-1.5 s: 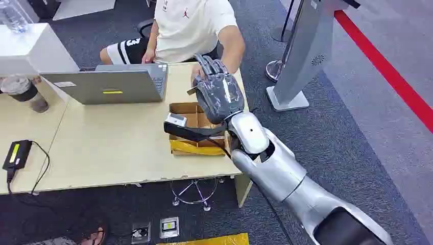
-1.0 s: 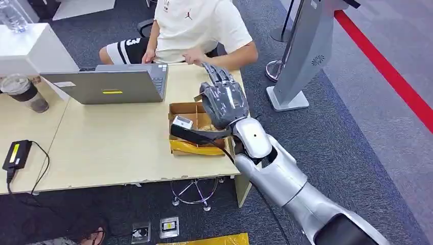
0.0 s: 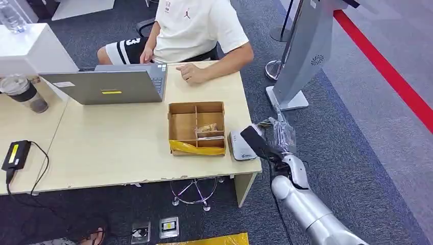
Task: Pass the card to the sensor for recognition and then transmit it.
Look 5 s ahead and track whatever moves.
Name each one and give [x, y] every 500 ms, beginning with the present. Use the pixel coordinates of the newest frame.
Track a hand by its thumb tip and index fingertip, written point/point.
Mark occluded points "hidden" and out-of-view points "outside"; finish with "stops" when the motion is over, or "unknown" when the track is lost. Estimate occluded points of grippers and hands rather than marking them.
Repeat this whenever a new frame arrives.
gold printed card: [264, 126] [256, 130] [248, 135] [249, 136] [251, 139] [254, 141] [264, 110] [267, 64] hidden [193, 69] hidden
robot hand: [266, 125]/[271, 120] [258, 129]/[263, 125] [250, 133]/[256, 130] [251, 135]/[256, 131] [253, 137]/[258, 133] [255, 139]/[260, 135] [265, 109]/[269, 104] [256, 65]/[254, 54] [227, 65]/[226, 47] [223, 83]/[226, 49] [217, 102]/[218, 58]
human hand on the right: [177, 68]/[183, 78] [177, 69]/[183, 79] [177, 70]/[183, 80] [177, 71]/[183, 81] [177, 72]/[183, 81] [177, 72]/[183, 81] [218, 46]/[217, 56] [232, 45]/[211, 63] [218, 50]/[197, 67] [206, 61]/[190, 74] [194, 71]/[189, 77]

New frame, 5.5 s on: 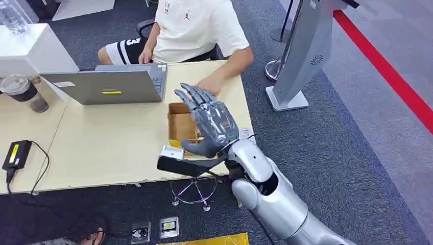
robot hand: [182, 143]/[176, 91] [174, 161]/[162, 118] [180, 167]/[170, 128] [190, 164]/[183, 126] [204, 155]/[204, 117] [212, 155]/[211, 117] [209, 155]/[208, 118] [205, 153]/[205, 119] [205, 149]/[205, 123] [207, 145]/[207, 127] [209, 142]/[209, 128]
human hand on the right: [194, 87]/[194, 94] [186, 87]/[187, 95] [185, 89]/[187, 97] stops

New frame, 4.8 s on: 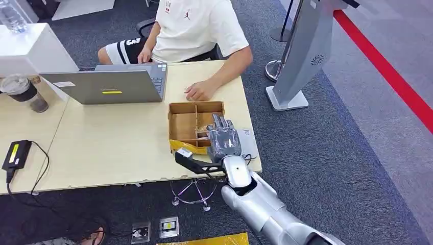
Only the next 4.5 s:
small tan packet: [207, 128] [208, 131] hidden hidden hidden hidden hidden hidden hidden [214, 100]
robot hand: [208, 143]/[208, 127] [210, 140]/[210, 130] [211, 124]/[211, 115] [211, 109]/[212, 99] [206, 95]/[206, 85] [191, 85]/[189, 73] [191, 97]/[188, 84] [196, 104]/[190, 80] [249, 119]/[252, 90] [304, 161]/[314, 141]
human hand on the right: [185, 91]/[187, 98] [185, 91]/[187, 99] [187, 83]/[187, 92] [190, 74]/[187, 85] [191, 69]/[184, 80] [189, 68]/[174, 77] [191, 81]/[180, 89] [202, 76]/[194, 89] [202, 80]/[202, 99] [209, 92]/[213, 104]

